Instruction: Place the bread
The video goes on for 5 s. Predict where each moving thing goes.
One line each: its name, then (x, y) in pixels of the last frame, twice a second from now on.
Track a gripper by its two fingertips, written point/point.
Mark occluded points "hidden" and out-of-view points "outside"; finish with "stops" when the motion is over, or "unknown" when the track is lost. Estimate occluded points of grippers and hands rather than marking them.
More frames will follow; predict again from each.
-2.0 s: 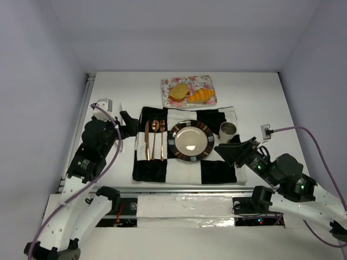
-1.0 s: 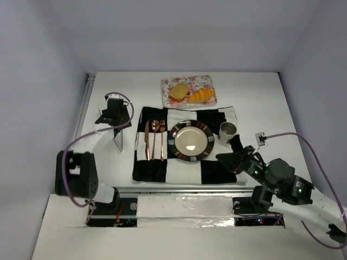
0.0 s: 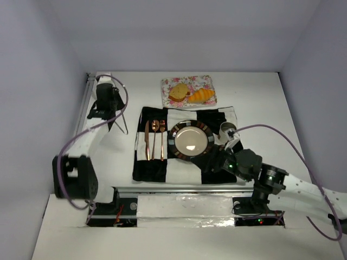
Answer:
metal tongs: (113, 106) (136, 108) (145, 126) (145, 128) (157, 118) (179, 106) (191, 99) (193, 94) (194, 97) (192, 98) (193, 91)
bread slice: (179, 93) (179, 93) (179, 93) (179, 93) (179, 93) (179, 93) (179, 93) (179, 93) (179, 93) (178, 93) (178, 80)
robot's left gripper: (120, 100)/(120, 99) (142, 105)/(142, 105) (148, 123)/(148, 123) (149, 126)/(149, 127) (147, 122)/(149, 136) (136, 119)/(148, 126) (135, 131)/(150, 138) stops
robot's right gripper: (190, 158)/(201, 156) (156, 143)/(166, 139) (138, 146)/(146, 142) (136, 147)/(138, 145) (145, 133)/(148, 133) (174, 115)/(179, 117) (184, 115)/(191, 116) (189, 104)/(196, 106) (190, 110)/(196, 111) (189, 112)/(191, 112) (188, 104)/(190, 104)

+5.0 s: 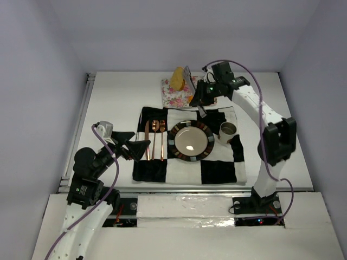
metal tongs: (193, 90) (203, 132) (204, 145) (205, 141) (204, 125) (204, 108) (205, 107) (211, 106) (210, 122) (208, 111) (206, 103)
bread slice: (178, 79) (186, 116) (186, 131) (189, 136) stops
croissant: (201, 96) (201, 96) (201, 96) (201, 96) (201, 96) (201, 95) (202, 94) (210, 99) (200, 93) stops
robot's right gripper: (189, 105)/(191, 106) (198, 150)/(200, 150) (197, 166)/(199, 166) (198, 155)/(204, 156) (200, 122)/(210, 124) (201, 119)/(211, 120) (204, 119)/(208, 120) (207, 119)/(209, 120) (206, 135)/(209, 136) (200, 119)/(207, 120) (201, 112)/(209, 116)

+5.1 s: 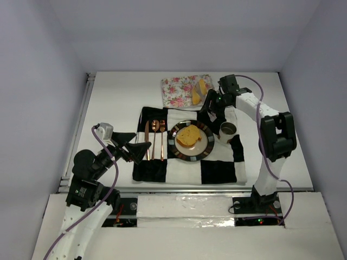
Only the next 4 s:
metal tongs: (205, 101) (205, 102) (206, 128) (206, 152) (213, 130) (237, 105) (252, 101) (251, 104) (249, 106)
croissant: (199, 92) (197, 91) (193, 113) (192, 134) stops
robot's right gripper: (200, 112)/(208, 116) (199, 113)/(201, 115) (197, 135)/(199, 135) (202, 168)/(204, 168) (200, 151)/(207, 152) (232, 107)/(237, 110) (246, 111)/(252, 114) (243, 114)/(257, 118) (246, 84)/(248, 86)

